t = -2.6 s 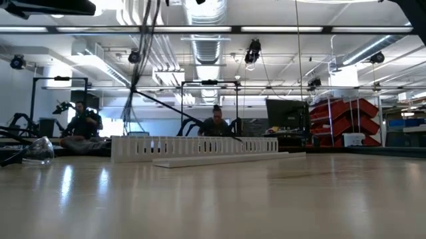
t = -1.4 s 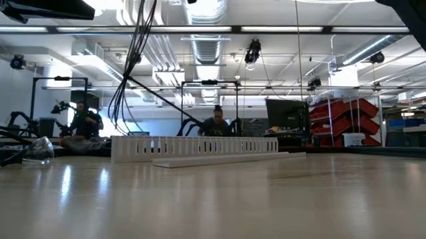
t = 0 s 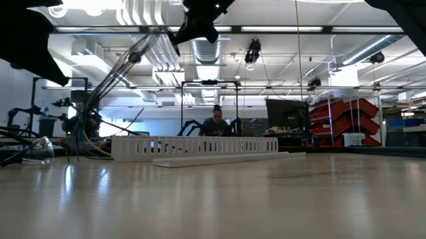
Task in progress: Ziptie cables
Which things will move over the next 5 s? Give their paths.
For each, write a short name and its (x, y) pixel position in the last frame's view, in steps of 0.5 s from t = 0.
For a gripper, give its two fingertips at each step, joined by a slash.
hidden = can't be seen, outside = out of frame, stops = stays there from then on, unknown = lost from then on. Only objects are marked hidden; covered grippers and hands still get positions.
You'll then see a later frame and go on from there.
zip-tied bundle of cables: (108, 92) (119, 99) (131, 107) (152, 112) (163, 125) (170, 128) (171, 129) stops
left gripper: (69, 80)/(64, 86) (69, 88)/(64, 93) (68, 95)/(64, 99) (67, 107)/(62, 111) (72, 102)/(69, 107) (72, 102)/(68, 108) (73, 102)/(69, 107) (73, 102)/(69, 106) (73, 102)/(69, 106) (73, 102)/(69, 106) (79, 97)/(75, 101)
right gripper: (172, 40)/(175, 44) (195, 60)/(199, 63) (219, 80)/(223, 82) (237, 104)/(240, 106) (245, 119)/(248, 120) (255, 127)/(258, 128) (256, 132)/(259, 133) (257, 137)/(260, 137) (257, 137)/(262, 138) (250, 133)/(257, 135) (235, 132)/(243, 135)

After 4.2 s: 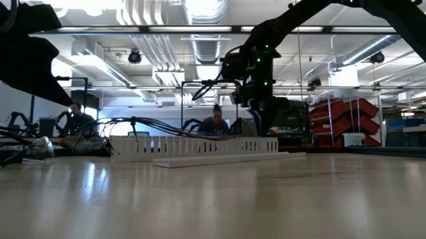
zip-tied bundle of cables: (172, 131) (172, 131) (172, 131) (171, 131) (170, 130) (177, 131) (181, 136) (182, 137) (182, 137) (182, 137) (178, 135)
left gripper: (73, 102)/(69, 106) (73, 102)/(69, 106) (83, 94)/(79, 98) (87, 91)/(84, 95) stops
right gripper: (258, 137)/(264, 138) (245, 131)/(253, 132) (228, 134)/(237, 136) (218, 139)/(225, 144) (214, 138)/(219, 141) (217, 142)/(221, 144) (223, 143)/(228, 145) (207, 131)/(211, 134) (162, 118)/(165, 120) (152, 131)/(156, 134) (152, 125)/(156, 128)

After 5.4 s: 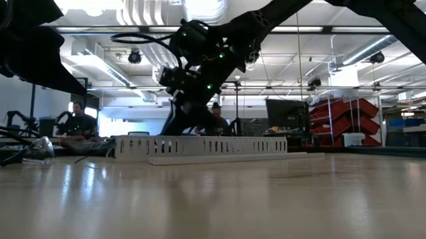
zip-tied bundle of cables: (184, 145) (196, 147) (196, 146) (197, 145) (197, 146) (200, 148) (202, 149) stops
white slotted cable duct: (200, 147) (212, 147) (213, 146) (213, 147) (213, 147) (215, 148) stops
left gripper: (87, 91)/(84, 95) (87, 91)/(84, 95) (93, 84)/(89, 90) (107, 83)/(104, 88) (106, 106)/(101, 111) (116, 121)/(112, 124) (133, 138)/(129, 141) (137, 150)/(132, 155) (137, 151)/(131, 159) (136, 152)/(130, 163) (135, 149)/(129, 158)
right gripper: (157, 141)/(161, 143) (176, 146)/(181, 147) (174, 144)/(178, 146) (171, 138)/(177, 140) (172, 140)/(178, 142) (176, 146)/(183, 147) (178, 147)/(186, 149) stops

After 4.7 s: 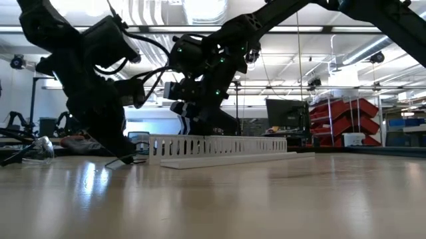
zip-tied bundle of cables: (204, 149) (206, 149) (210, 149) (212, 149) stops
white slotted cable duct: (215, 148) (218, 148) (222, 148) (224, 148) (224, 148) (226, 148) stops
left gripper: (136, 152)/(130, 164) (135, 147)/(128, 155) (154, 108)/(150, 112) (172, 121)/(168, 126) (162, 144)/(160, 149) (126, 137)/(123, 139) (160, 102)/(156, 108) (191, 119)/(191, 123) (228, 135)/(236, 138) (233, 144)/(245, 148) (231, 153)/(242, 157)
right gripper: (180, 147)/(186, 149) (180, 146)/(186, 147) (191, 142)/(197, 144) (181, 143)/(188, 145) (181, 124)/(187, 127) (232, 94)/(239, 94) (290, 108)/(296, 110) (295, 129)/(301, 131) (284, 125)/(290, 128) (288, 116)/(293, 120) (287, 117)/(292, 121)

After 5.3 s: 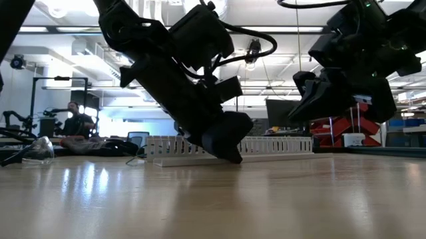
long white duct cover: (242, 159) (242, 159) (241, 149) (259, 111) (249, 80) (250, 78) (257, 82) (255, 80) (269, 126) (281, 159) (282, 160)
left gripper: (230, 158)/(240, 163) (225, 159)/(232, 163) (223, 146)/(227, 151) (215, 96)/(218, 104) (214, 53)/(218, 62) (213, 47)/(217, 59) (212, 49)/(215, 64) (214, 50)/(217, 67) (221, 105)/(227, 115) (226, 152)/(233, 159) (229, 164)/(234, 174)
right gripper: (287, 118)/(292, 122) (284, 113)/(288, 118) (275, 101)/(280, 106) (264, 80)/(281, 81) (273, 47)/(295, 39) (268, 67)/(290, 58) (259, 100)/(278, 94) (260, 95)/(270, 102) (275, 111)/(283, 119) (288, 139)/(301, 145) (291, 157)/(310, 165)

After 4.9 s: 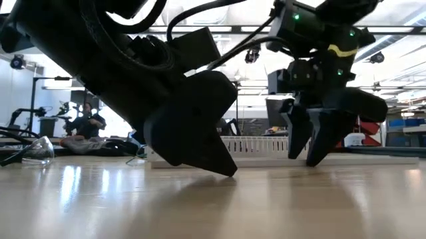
long white duct cover: (283, 161) (280, 157) (277, 153) (274, 149) (220, 164) (210, 169) (210, 169) (205, 171) (201, 172) (201, 172) (194, 173)
left gripper: (228, 166)/(233, 175) (233, 158)/(238, 167) (239, 150)/(244, 158) (245, 142)/(249, 149) (247, 145)/(253, 153) (244, 146)/(249, 152) (248, 140)/(254, 146) (248, 139)/(254, 145) (249, 140)/(255, 146) (252, 139)/(258, 146) (252, 143)/(258, 150)
right gripper: (292, 158)/(311, 166) (287, 153)/(305, 159) (282, 148)/(299, 153) (276, 143)/(293, 146) (257, 151)/(267, 153) (245, 140)/(255, 144) (257, 118)/(266, 120) (248, 136)/(257, 137) (236, 153)/(247, 154) (240, 142)/(252, 145) (241, 158)/(252, 162)

